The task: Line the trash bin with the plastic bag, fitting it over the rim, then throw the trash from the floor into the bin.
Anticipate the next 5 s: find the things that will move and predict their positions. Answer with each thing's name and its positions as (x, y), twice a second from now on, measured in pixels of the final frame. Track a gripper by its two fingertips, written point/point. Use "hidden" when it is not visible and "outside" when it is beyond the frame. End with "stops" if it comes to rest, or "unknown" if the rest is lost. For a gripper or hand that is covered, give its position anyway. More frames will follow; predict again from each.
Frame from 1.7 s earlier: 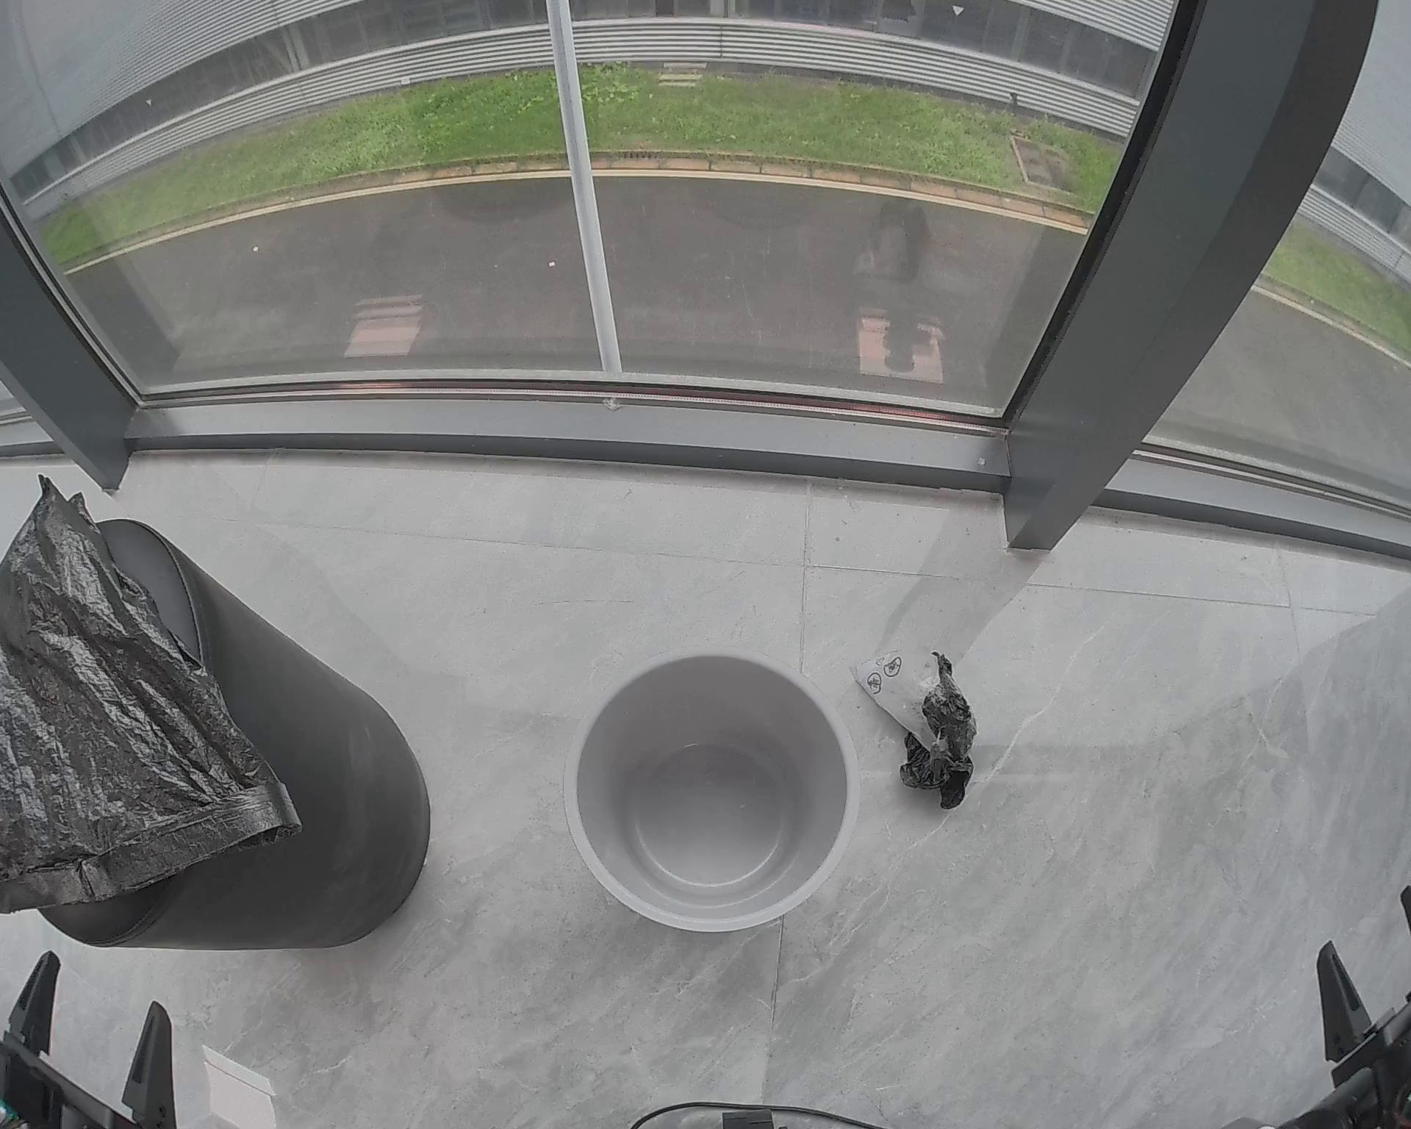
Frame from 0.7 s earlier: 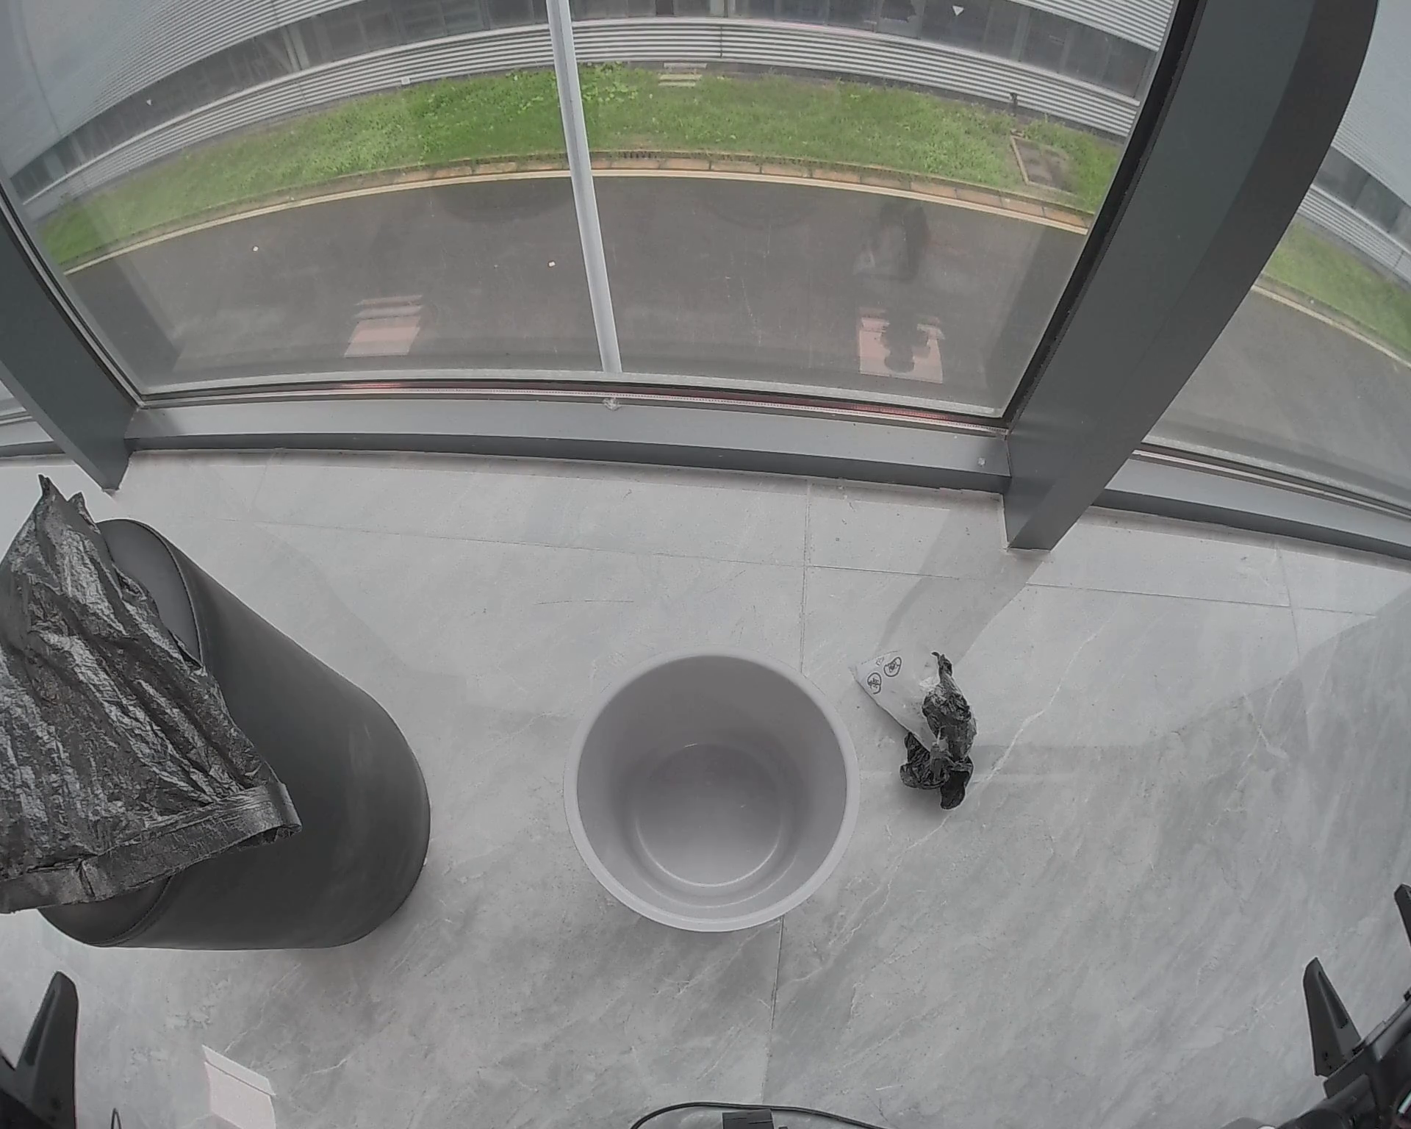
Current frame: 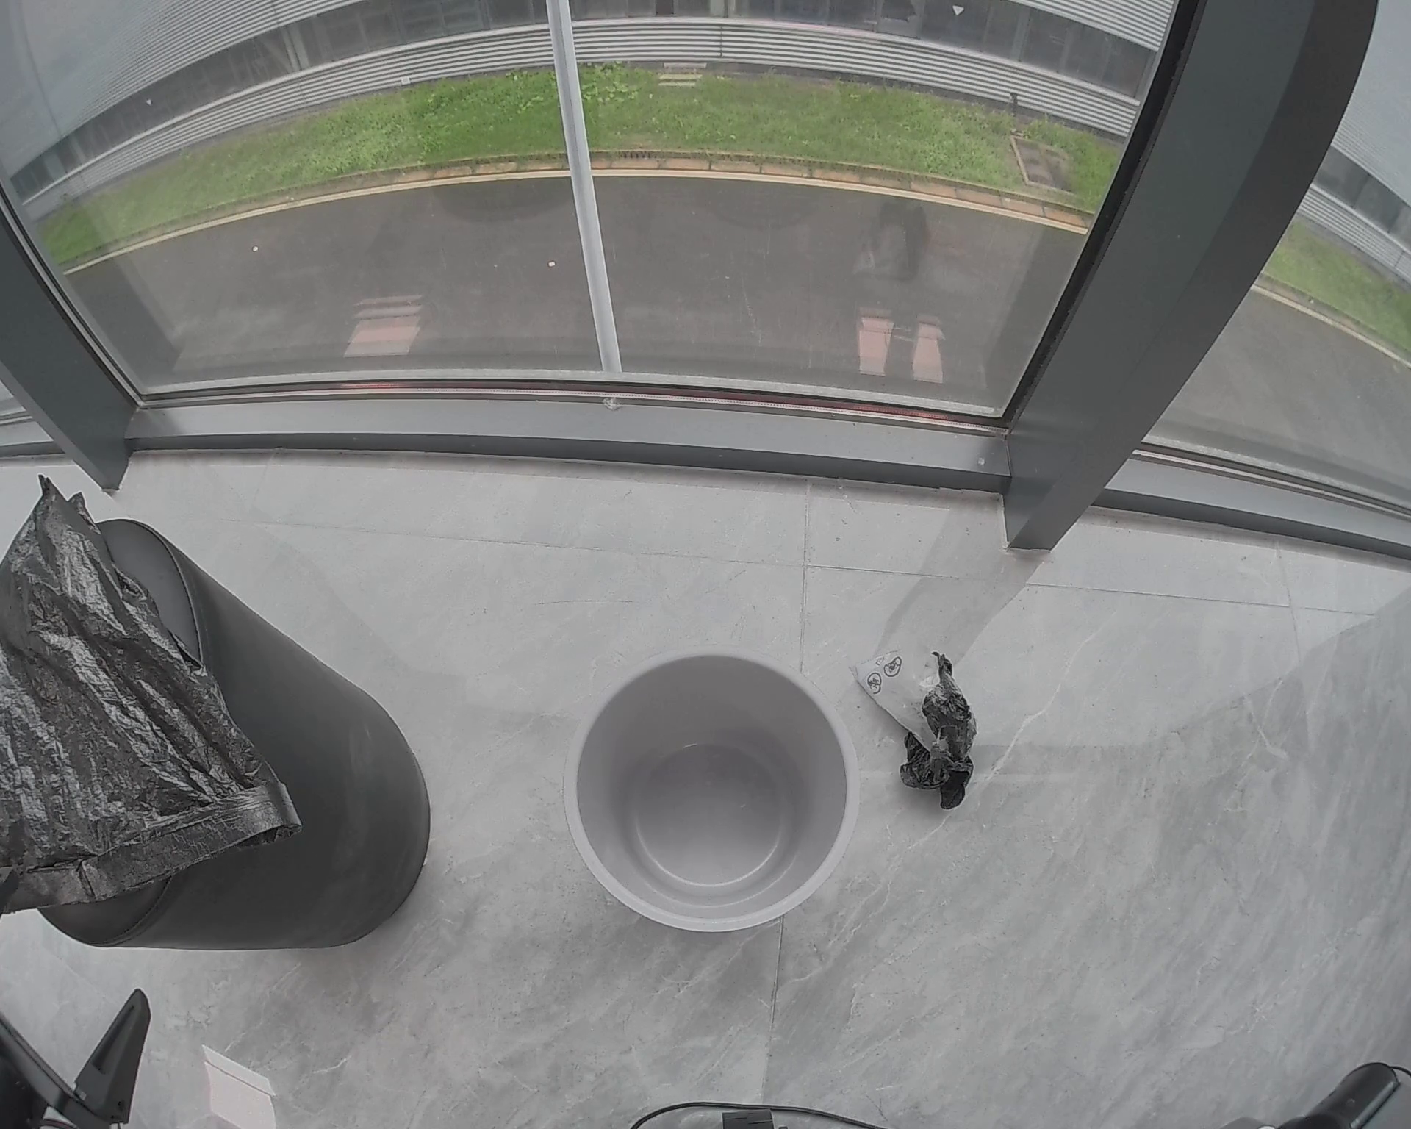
black plastic bag: (106, 739) (106, 739) (106, 739) (106, 739) (106, 739) (106, 739) (106, 739) (108, 733) (114, 707) (125, 670) (163, 677)
robot's left gripper: (26, 879)/(146, 995) (39, 756)/(162, 908) (78, 710)/(173, 857) (162, 736)/(261, 879) (179, 735)/(272, 874) (167, 712)/(262, 846) (178, 714)/(270, 845) (184, 723)/(266, 840) (222, 774)/(226, 779) (221, 651)/(226, 653) (242, 548)/(244, 543)
robot's right gripper: outside (1237, 555)/(1302, 536) (1113, 585)/(1195, 576) (1096, 604)/(1178, 597) (1084, 619)/(1168, 610) (1084, 619)/(1168, 610) (1086, 617)/(1169, 608) (1086, 617)/(1169, 609) (1085, 620)/(1169, 611) (1083, 630)/(1167, 620) (1047, 679)/(1131, 664)

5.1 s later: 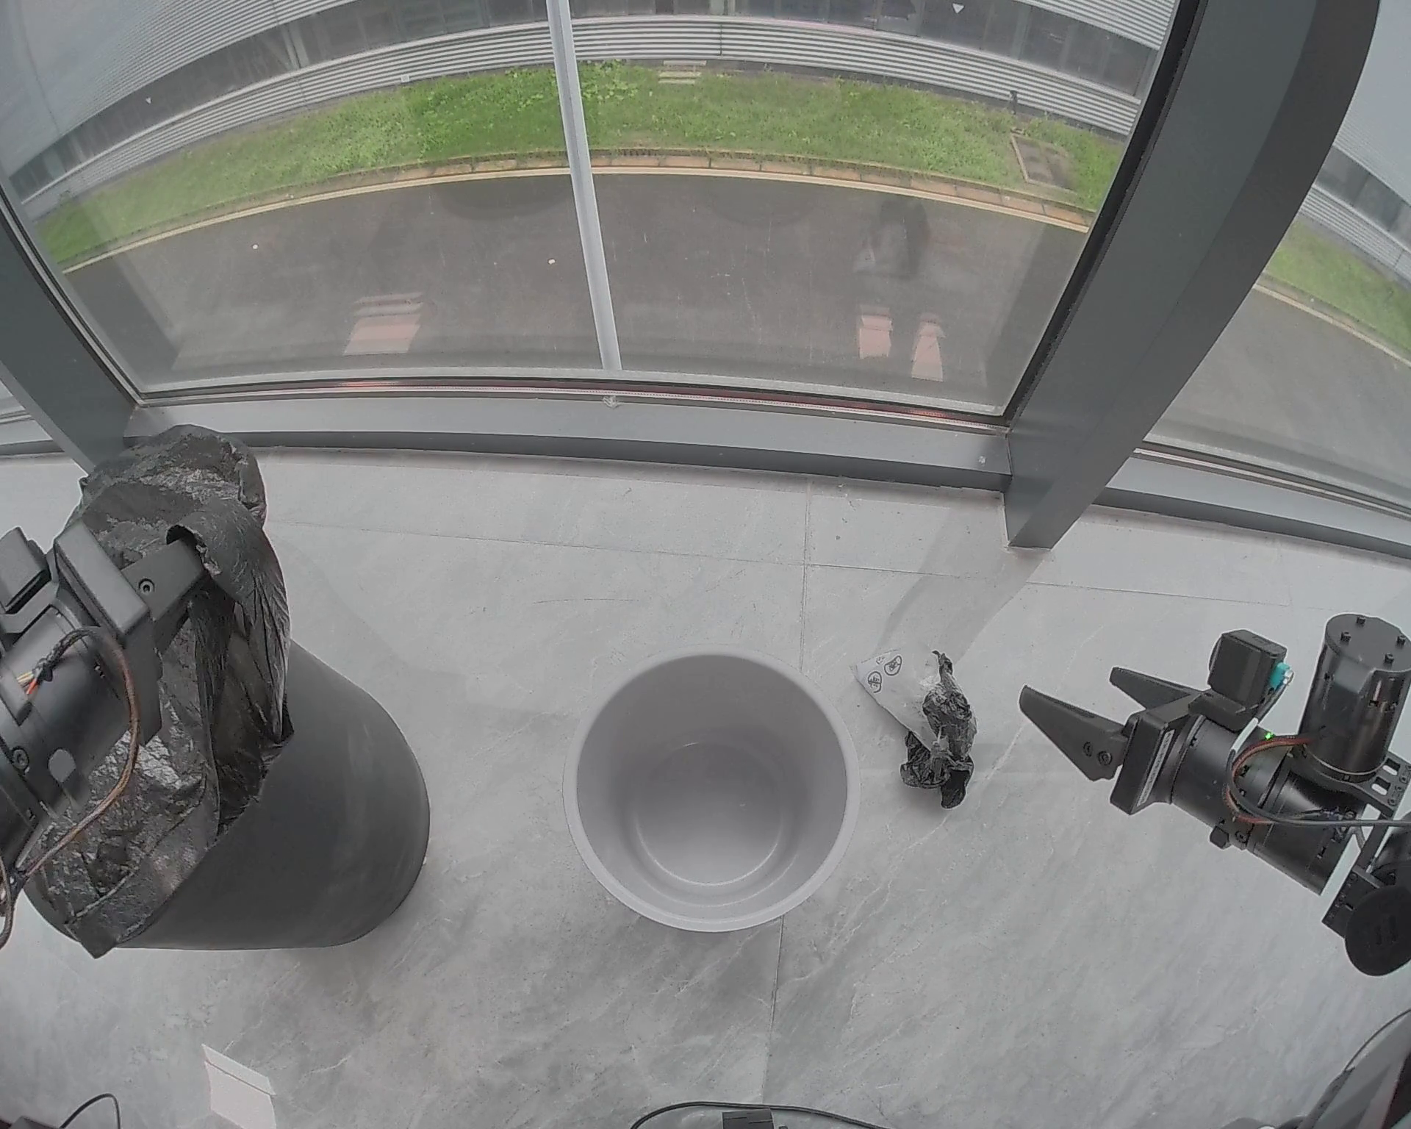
black plastic bag: (172, 679) (209, 684) (298, 584) (423, 514) (447, 444) (419, 413) (383, 400) (367, 406) (369, 436) (418, 530) (515, 643)
robot's left gripper: (253, 545)/(254, 540) (245, 511)/(242, 502) (271, 364)/(267, 353) (405, 323)/(402, 311) (419, 245)/(415, 230) (355, 185)/(349, 169) (330, 185)/(323, 168) (314, 178)/(307, 162) (306, 181)/(298, 165) (313, 249)/(307, 235) (380, 334)/(376, 322)
robot's right gripper: (1029, 698)/(1114, 679) (930, 751)/(1022, 711) (783, 840)/(903, 764) (665, 900)/(802, 812) (575, 843)/(724, 788) (526, 806)/(679, 758) (521, 767)/(680, 721) (549, 777)/(647, 748) (606, 793)/(612, 790) (672, 943)/(676, 939) (730, 920)/(733, 917)

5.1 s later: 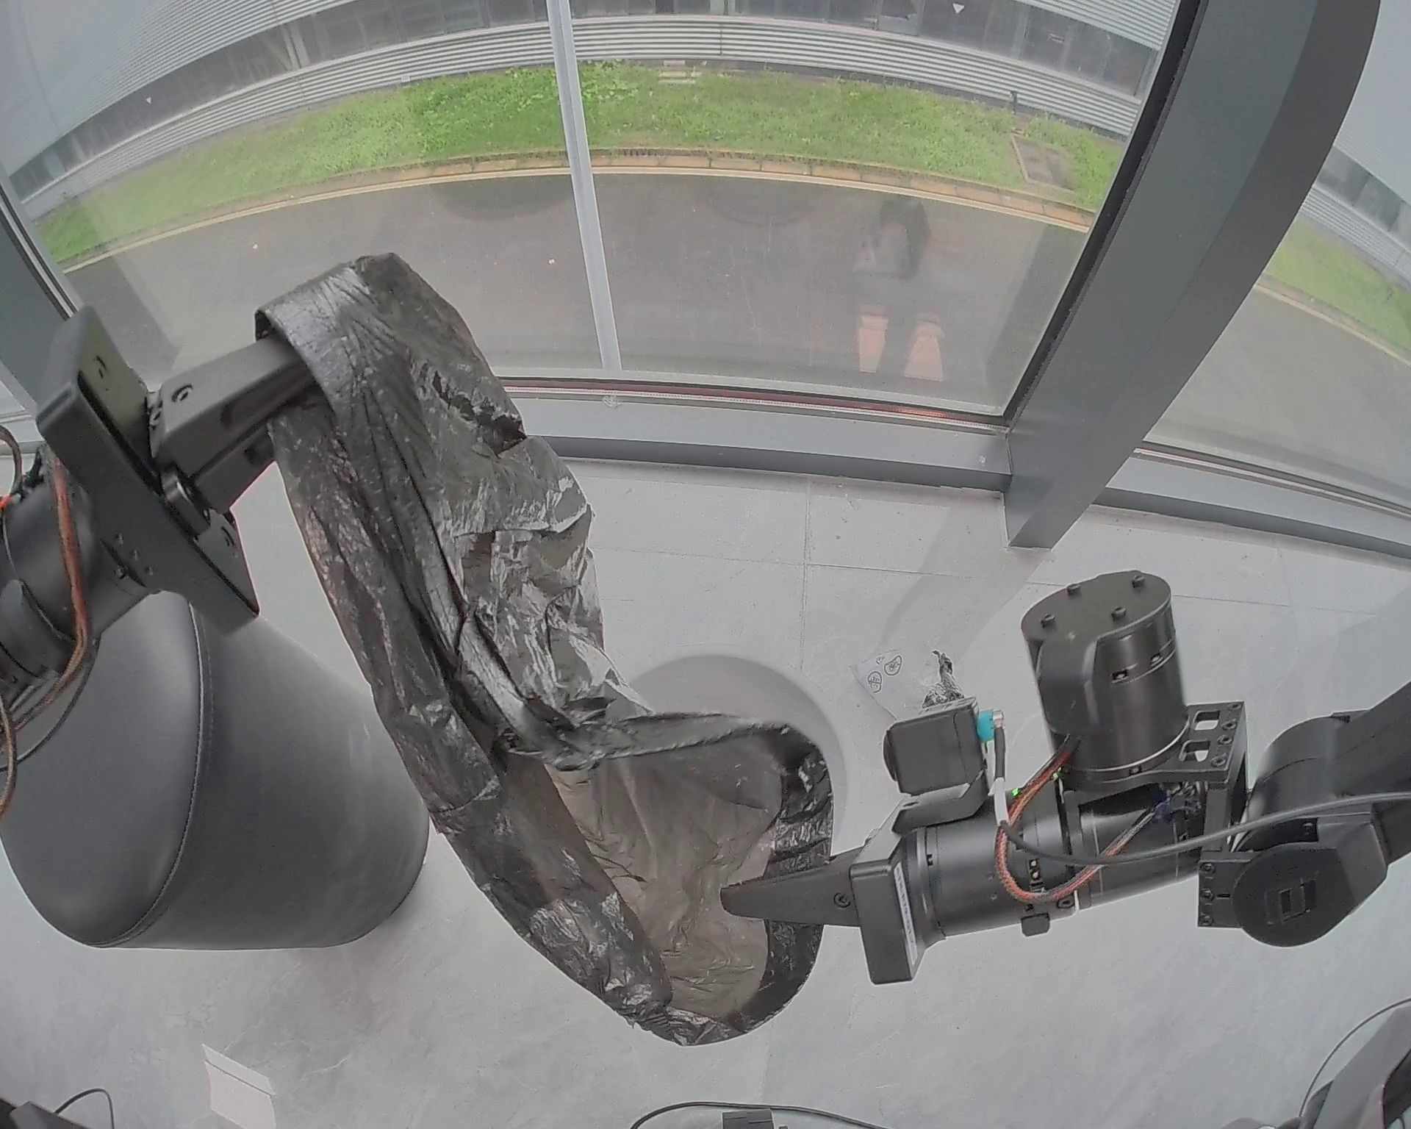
black plastic bag: (536, 666) (617, 743) (633, 807) (689, 832) (745, 848) (761, 844) (734, 807) (716, 768) (725, 762) (728, 754) (706, 740)
robot's left gripper: (395, 355)/(390, 344) (461, 489)/(457, 480) (498, 562)/(495, 554) (565, 577)/(562, 568) (675, 667)/(674, 660) (705, 692)/(704, 686) (684, 694)/(683, 689) (666, 642)/(665, 636) (668, 653)/(668, 648) (659, 670)/(658, 666) (614, 639)/(613, 635)
robot's right gripper: (730, 905)/(733, 902) (734, 903)/(737, 899) (758, 982)/(760, 979) (787, 1006)/(789, 1003) (837, 973)/(840, 971) (834, 940)/(836, 938) (786, 895)/(788, 893) (772, 837)/(775, 835) (790, 807)/(792, 806) (778, 808)/(780, 806) (755, 770)/(758, 769)

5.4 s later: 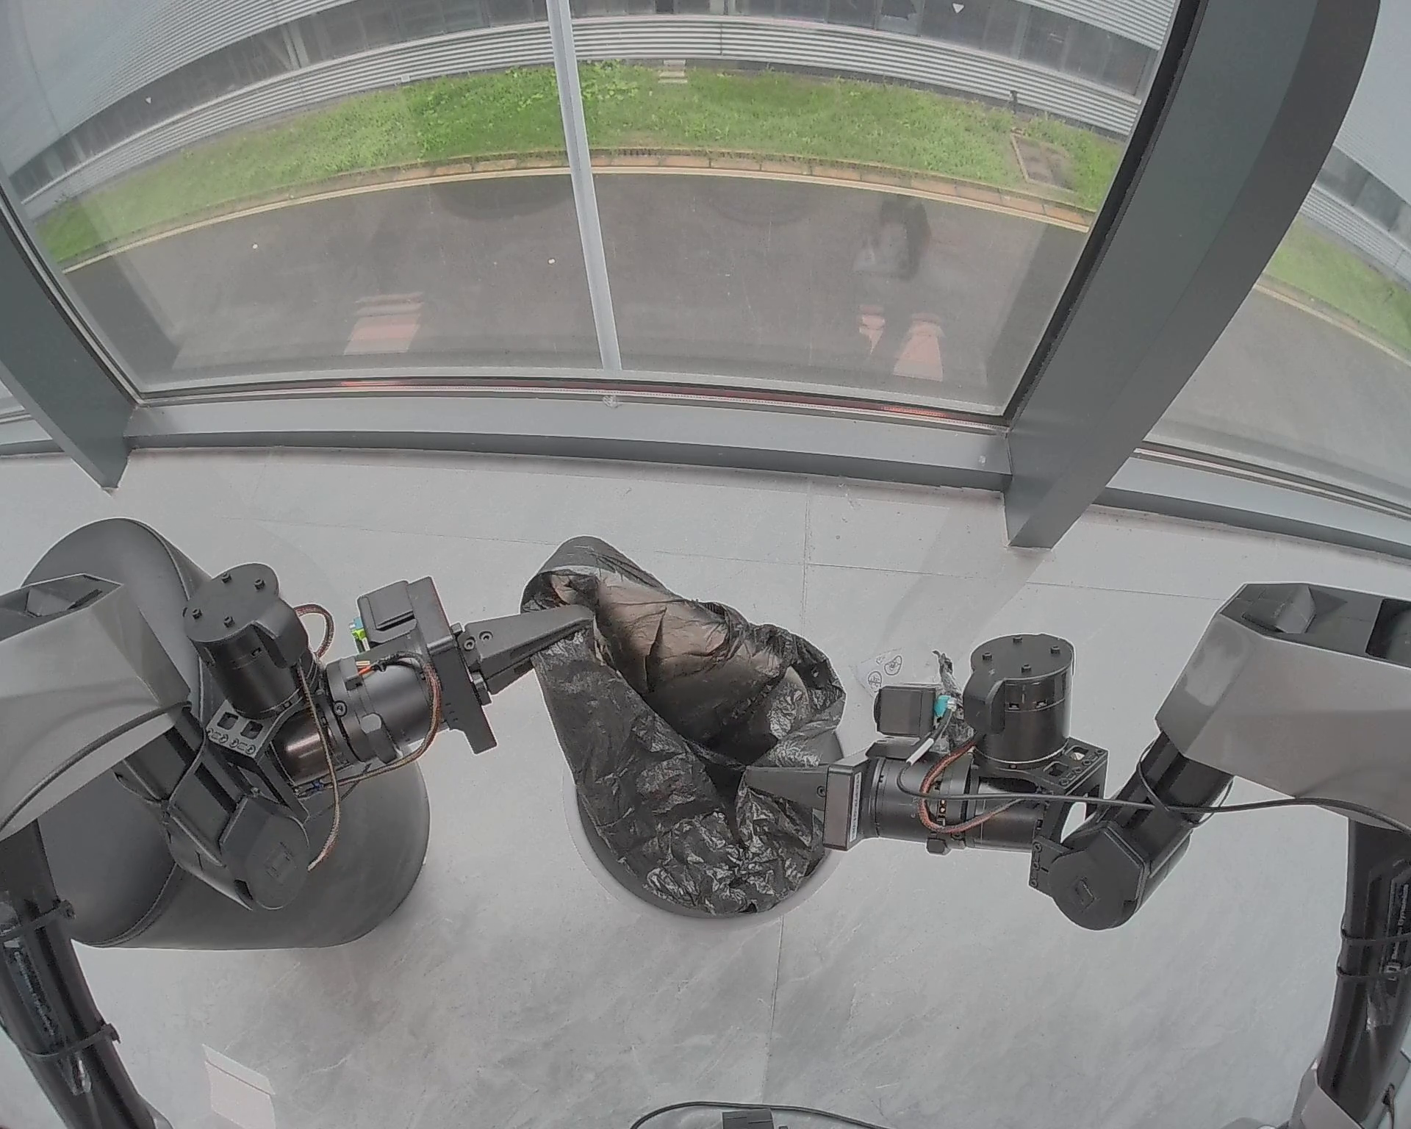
black plastic bag: (688, 728) (700, 758) (716, 790) (727, 814) (739, 818) (748, 829) (745, 827) (738, 822) (731, 820) (723, 811) (720, 800)
robot's left gripper: (590, 633)/(589, 629) (609, 709)/(609, 705) (622, 770)/(622, 766) (609, 784)/(609, 780) (629, 783)/(632, 781) (633, 872)/(638, 870) (646, 842)/(651, 841) (642, 842)/(647, 840) (617, 806)/(621, 804) (595, 771)/(599, 769) (574, 754)/(578, 752)
robot's right gripper: (753, 780)/(756, 778) (784, 811)/(787, 809) (805, 868)/(808, 866) (806, 872)/(809, 870) (829, 840)/(833, 839) (834, 854)/(838, 852) (854, 851)/(865, 845) (832, 848)/(921, 807) (821, 748)/(924, 703) (738, 745)/(845, 695) (733, 688)/(840, 644)

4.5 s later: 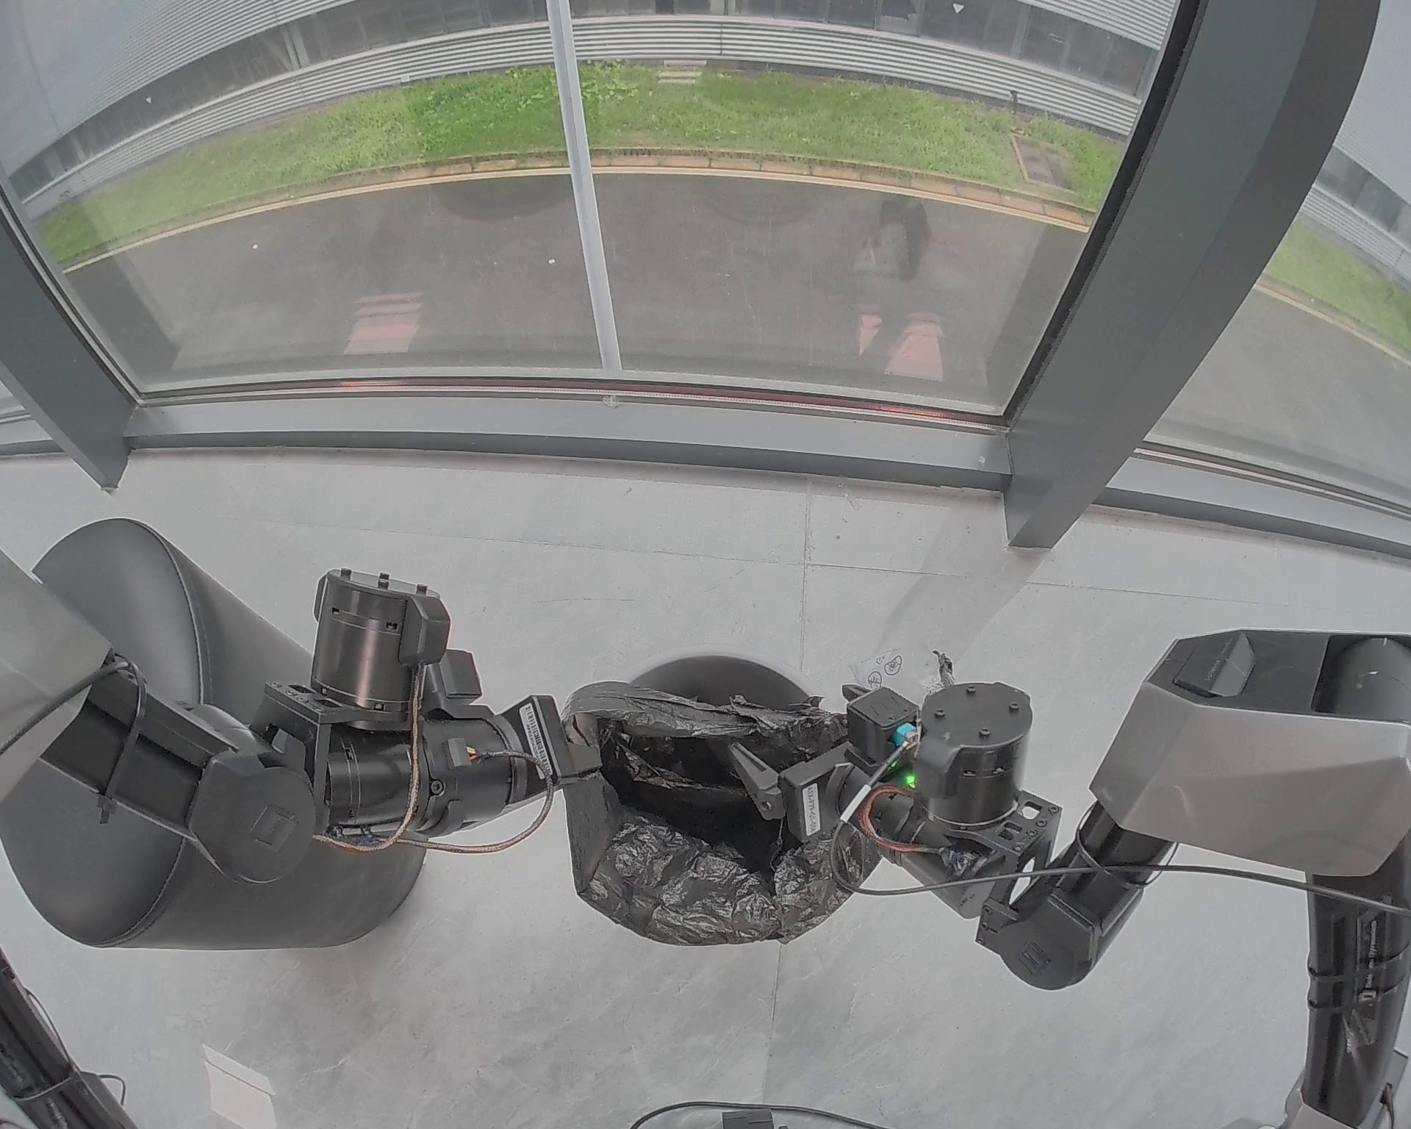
black plastic bag: (723, 812) (720, 800) (719, 791) (712, 782) (708, 780) (711, 779) (714, 778) stops
robot's left gripper: (596, 771)/(600, 770) (575, 756)/(579, 754) (568, 734)/(572, 732) (554, 723)/(557, 721) (549, 730)/(553, 728) (547, 741)/(560, 736) (517, 755)/(600, 717) (502, 765)/(581, 725) (487, 785)/(566, 744) (488, 774)/(564, 728) (486, 773)/(561, 725)
robot's right gripper: (740, 749)/(847, 698) (732, 690)/(839, 645) (741, 655)/(848, 616) (740, 635)/(844, 601) (742, 627)/(845, 595) (743, 627)/(846, 595) (743, 627)/(847, 595) (754, 625)/(856, 595) (768, 631)/(870, 604) (766, 662)/(869, 634) (758, 670)/(864, 639)

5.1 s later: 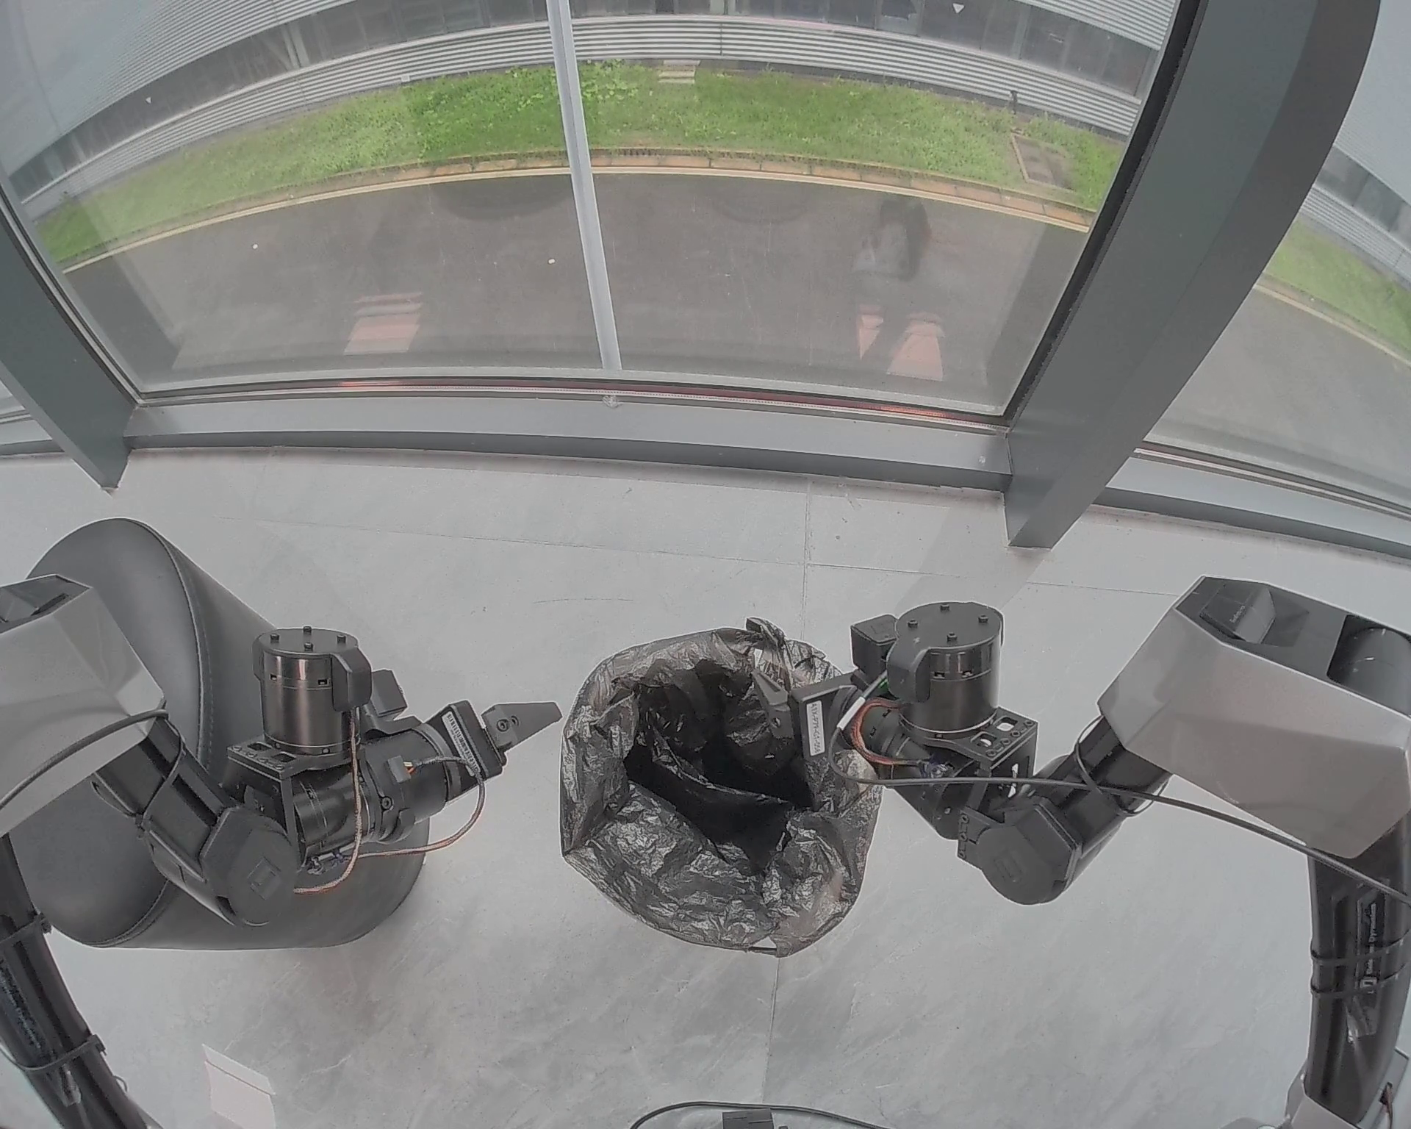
robot's left gripper: (483, 773)/(559, 725) (477, 771)/(552, 722) (477, 773)/(553, 724) (478, 774)/(554, 725) (477, 778)/(553, 729) (467, 723)/(577, 716) (545, 622)/(650, 595) (597, 642)/(673, 583) (620, 670)/(691, 612) (645, 722)/(718, 671) (649, 757)/(723, 711)
robot's right gripper: (764, 679)/(871, 646) (836, 783)/(943, 742) (839, 815)/(942, 776) (875, 842)/(976, 800) (858, 821)/(958, 785) (868, 760)/(973, 731) (876, 729)/(979, 711) (878, 727)/(980, 710) (876, 735)/(977, 718) stops

